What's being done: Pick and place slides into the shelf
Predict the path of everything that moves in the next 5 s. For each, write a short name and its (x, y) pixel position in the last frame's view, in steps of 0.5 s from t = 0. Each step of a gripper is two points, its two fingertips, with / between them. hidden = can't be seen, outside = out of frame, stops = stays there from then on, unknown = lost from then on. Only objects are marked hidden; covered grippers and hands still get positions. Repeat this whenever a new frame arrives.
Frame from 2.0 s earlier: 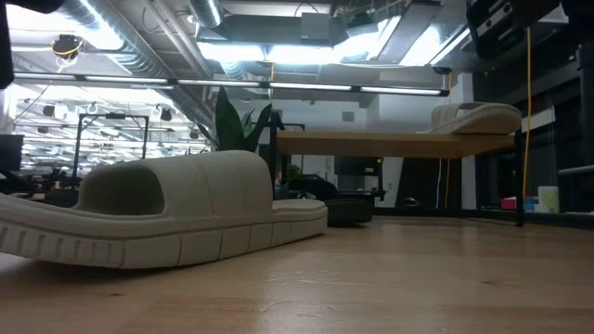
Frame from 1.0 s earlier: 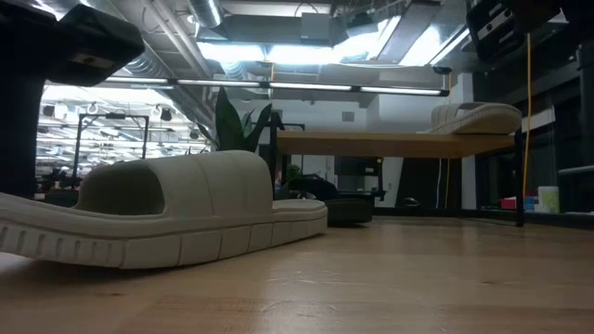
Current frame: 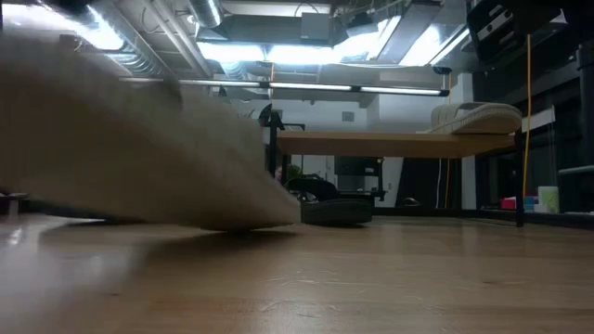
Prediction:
white slide sandal: (125, 147) (170, 79) (179, 74) (243, 42) (280, 35) (366, 60) (265, 199) (204, 223) stops
robot's right gripper: outside outside outside outside outside (489, 13)/(488, 13) (493, 18)/(492, 19) (500, 16)/(499, 17) (500, 17)/(499, 17) (500, 16)/(499, 17) (500, 12)/(499, 12)

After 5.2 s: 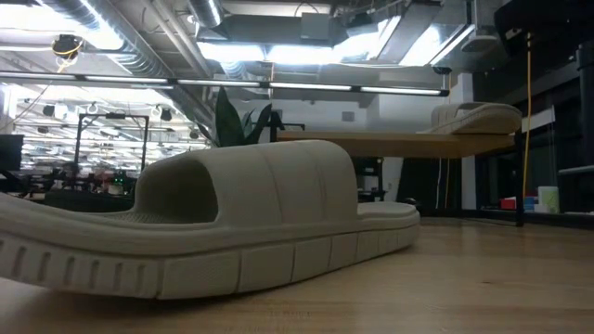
white slide sandal: (204, 223) (204, 223) (204, 223) (204, 223) (204, 223) (204, 223) (204, 223) (207, 224) (208, 225) (220, 216) (247, 184)
robot's left gripper: outside (177, 40)/(150, 35) outside outside outside (24, 19)/outside (44, 199)/outside (96, 214)/outside (92, 247)/outside (73, 255)/(42, 267) (135, 202)/(130, 204)
robot's right gripper: (500, 11)/(499, 11) (504, 8)/(503, 8) (504, 8)/(503, 9) (504, 7)/(503, 7) (503, 3)/(502, 4) (503, 6)/(502, 6) (500, 28)/(499, 28) stops

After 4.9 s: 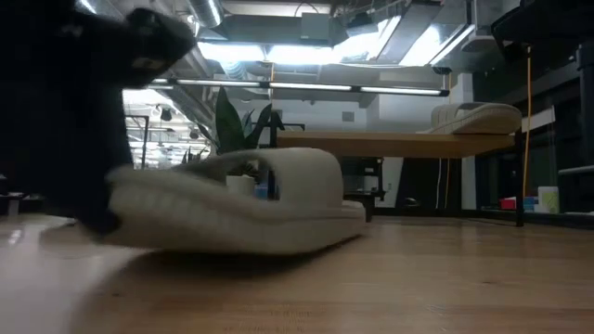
white slide sandal: (237, 204) (289, 106) (342, 7) (357, 25) (391, 45) (387, 66) (392, 83) (401, 99) (399, 98) (395, 102) (398, 107)
robot's left gripper: (115, 229)/(110, 232) outside outside outside (393, 12)/(393, 13) (386, 35)/(387, 35) (392, 41)/(393, 41) (402, 76)/(402, 77) (404, 74)/(404, 74) (397, 82)/(398, 83) (402, 85)/(402, 86)
robot's right gripper: (500, 27)/(499, 27) (500, 27)/(499, 27) (513, 23)/(512, 24) outside (546, 43)/(546, 44) (550, 39)/(549, 40) (550, 38)/(549, 39) (549, 52)/(548, 52) (549, 62)/(549, 62) stops

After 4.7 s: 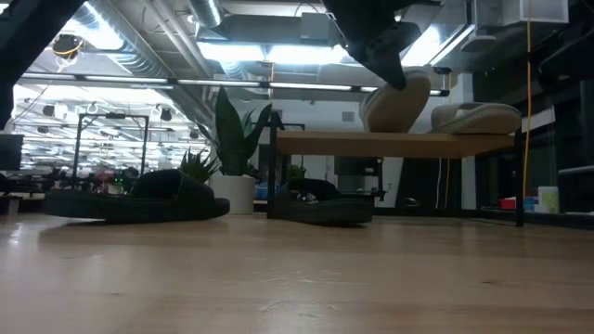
white slide sandal: (394, 104) (401, 109) (405, 109) (413, 114) (417, 116) stops
robot's left gripper: (400, 85)/(400, 85) (405, 95)/(406, 95) (412, 95)/(413, 96) (417, 89)/(421, 91) (431, 79)/(438, 80) (391, 77)/(392, 78) (377, 105)/(377, 105) (379, 118)/(379, 118) (391, 112)/(391, 112) (395, 111)/(395, 111) (405, 106)/(405, 106)

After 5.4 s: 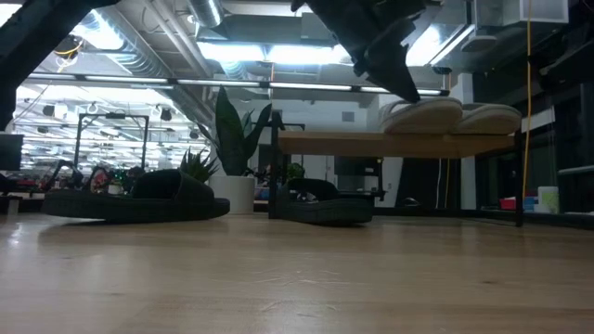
robot's left gripper: (414, 100)/(414, 100) (417, 68)/(417, 68) (360, 14)/(360, 14) outside outside (206, 53)/(206, 53) (176, 61)/(176, 61) (175, 65)/(175, 65) (165, 80)/(165, 80) (159, 91)/(159, 91) (157, 94)/(157, 94)
robot's right gripper: (557, 68)/(556, 69) (557, 68)/(556, 68) outside/(551, 0) outside outside outside (371, 43)/(371, 43) (373, 50)/(373, 50) (344, 104)/(344, 104) (332, 135)/(332, 128) (346, 191)/(343, 176)

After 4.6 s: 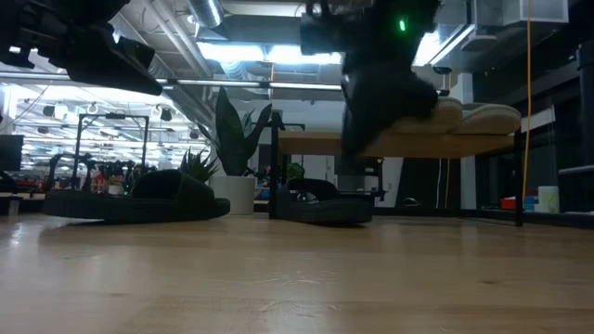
black slide sandal: (323, 204) (323, 204) (323, 204) (323, 204) (323, 204) (324, 204) (325, 203) (334, 196) (348, 160) (349, 114) (347, 78)
robot's right gripper: (339, 152)/(339, 142) (347, 194)/(345, 179) (347, 206)/(345, 192) (344, 205)/(343, 191) (347, 220)/(345, 205) (348, 224)/(346, 209) (345, 215)/(345, 214) (363, 206)/(363, 205) (358, 141)/(359, 141) (358, 55)/(358, 55) (361, 20)/(361, 20)

